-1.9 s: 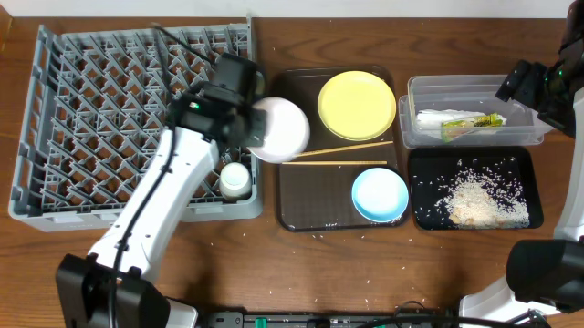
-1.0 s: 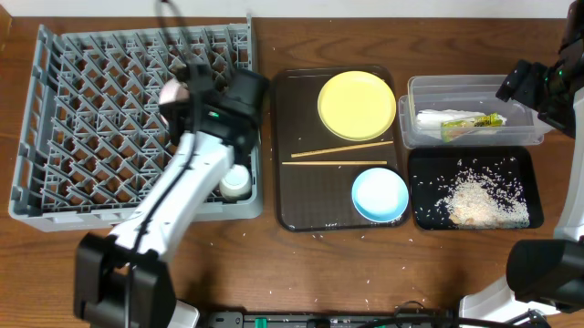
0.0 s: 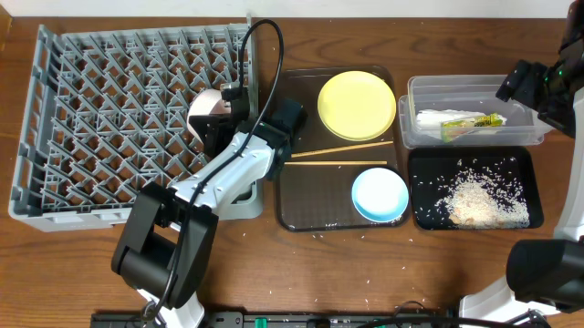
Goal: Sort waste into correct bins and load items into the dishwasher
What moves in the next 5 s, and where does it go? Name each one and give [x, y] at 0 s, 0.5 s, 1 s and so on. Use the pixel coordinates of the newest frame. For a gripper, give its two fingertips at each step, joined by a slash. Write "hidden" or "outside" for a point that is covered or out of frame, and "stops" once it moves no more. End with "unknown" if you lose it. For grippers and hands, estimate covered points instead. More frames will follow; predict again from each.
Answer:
pale pink bowl: [206, 115] [220, 126] [224, 134] stops
light blue bowl: [380, 195] [380, 195] [380, 195] [380, 195] [380, 195] [380, 195] [364, 176] [324, 128] [285, 80] [207, 22] [203, 47]
robot's left gripper: [192, 119]/[193, 119] [201, 132]/[212, 134] [211, 141]/[241, 146] [293, 152]/[328, 155] [333, 184]/[362, 186] [345, 191]/[363, 193] [357, 194]/[359, 194] [334, 168]/[336, 168] [263, 85]/[264, 86] [186, 25]/[188, 25] [188, 42]/[189, 43]

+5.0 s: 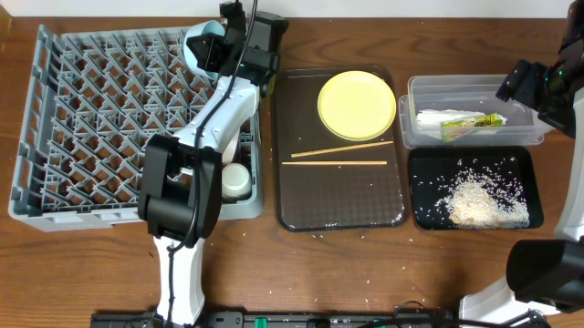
light blue bowl: [203, 47] [195, 47] [207, 47] [220, 55] [225, 64] [230, 76] [232, 81] stops
robot's left gripper: [188, 42]/[189, 43] [180, 42]/[181, 42] [190, 47]/[191, 47] [197, 50]/[206, 54] [214, 66]/[226, 75] [226, 68]/[249, 79] [253, 64]/[283, 72] [279, 79]/[310, 82] [306, 90]/[336, 93] [306, 92]/[336, 93] [305, 97]/[334, 95]

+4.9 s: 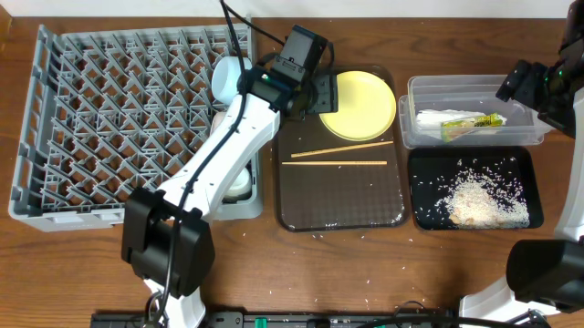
robot's left gripper: [305, 94]/[335, 93] [306, 105]/[334, 103] [313, 108]/[339, 105] [314, 115]/[338, 112] [307, 112]/[332, 108] [303, 109]/[328, 106] [307, 113]/[330, 109] [313, 115]/[324, 113] [320, 116]/[322, 116] [320, 122]/[322, 121] [318, 110]/[319, 110]

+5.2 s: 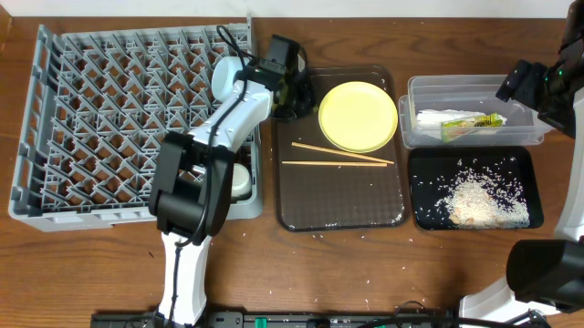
yellow plate: [358, 117] [358, 117] [358, 117] [358, 117] [358, 117] [355, 97] [336, 72] [253, 48] [171, 54] [148, 70] [161, 102]
robot's left gripper: [316, 104]/[317, 103] [308, 110]/[328, 105] [314, 113]/[335, 109] [313, 123]/[333, 119] [320, 122]/[333, 118] [315, 116]/[317, 115] [305, 71]/[307, 71] [210, 50]/[212, 49] [119, 65]/[121, 64] [98, 70]/[100, 70] [111, 75]/[113, 75]

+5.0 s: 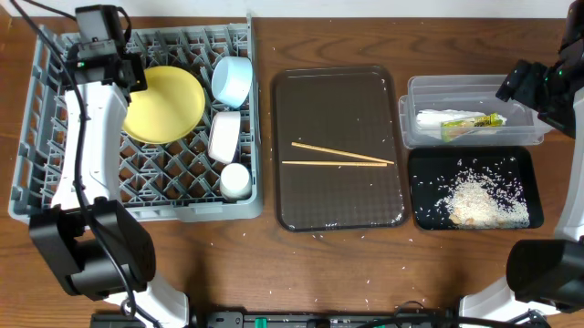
yellow plate: [162, 104] [161, 105] [160, 106] [159, 107] [154, 109] [150, 112] [154, 111] [157, 111] [167, 114] [178, 117] [180, 115]
robot's left gripper: [112, 75]/[114, 75] [148, 85]/[157, 83] [215, 85]/[223, 85] [218, 96]/[220, 96] [203, 100]/[204, 100] [199, 101]/[201, 101] [189, 94]/[192, 94] [192, 110]/[193, 110] [197, 121]/[198, 121] [187, 104]/[203, 103] [263, 101]/[278, 102]

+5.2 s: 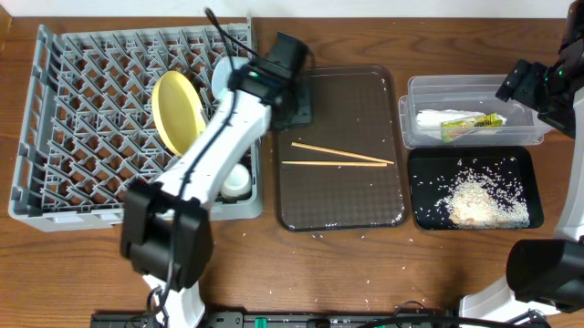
wooden chopstick: [342, 153] [342, 153] [342, 153] [339, 156] [335, 160] [289, 139] [233, 112] [200, 99] [202, 106] [201, 110] [201, 113]
wooden chopstick: [334, 163] [334, 163] [334, 163] [327, 171] [315, 183] stops
robot's left gripper: [292, 113]/[302, 112] [316, 139]/[324, 134] [321, 148]/[326, 144] [318, 150]/[327, 144] [321, 145]/[322, 144] [320, 124]/[322, 123] [253, 45]/[254, 46] [195, 36]/[196, 37] [182, 49]/[206, 53] [230, 84]/[257, 83] [305, 176]/[328, 175]

